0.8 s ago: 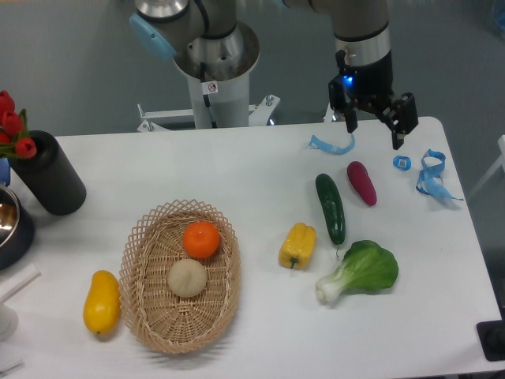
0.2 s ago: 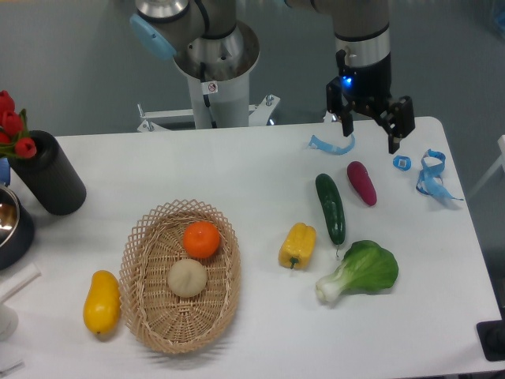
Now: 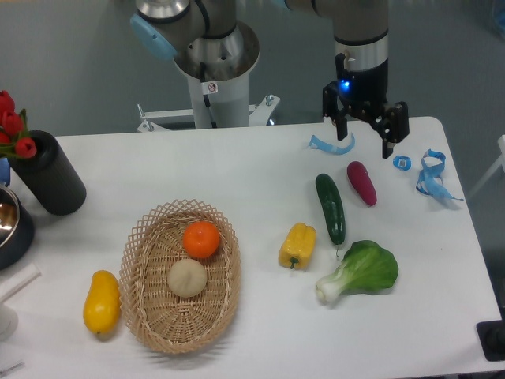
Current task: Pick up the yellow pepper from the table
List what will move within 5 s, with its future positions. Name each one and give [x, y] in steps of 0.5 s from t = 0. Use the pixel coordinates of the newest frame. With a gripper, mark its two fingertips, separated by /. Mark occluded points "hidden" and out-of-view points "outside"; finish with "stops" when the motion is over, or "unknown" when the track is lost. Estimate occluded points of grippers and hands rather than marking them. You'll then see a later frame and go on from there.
gripper: [384, 157]/[343, 141] [382, 159]/[334, 149] [363, 176]/[316, 167] [332, 217]/[289, 205] [325, 236]/[284, 221] [321, 242]/[282, 227] [318, 247]/[279, 231] [315, 247]/[277, 231] [315, 250]/[277, 233] [317, 248]/[281, 233] [310, 250]/[282, 238]

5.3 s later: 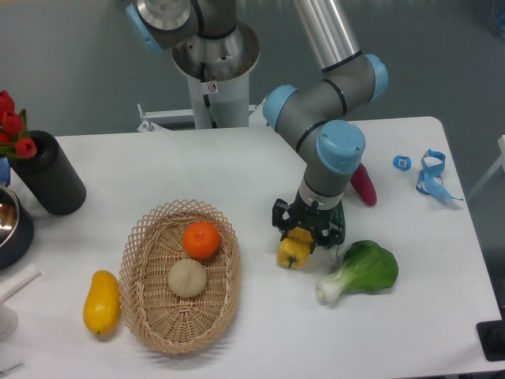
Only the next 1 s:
yellow pepper: [295, 246] [331, 229] [367, 213]
gripper: [306, 249]/[288, 241] [326, 248]/[310, 242] [372, 221]/[352, 218]

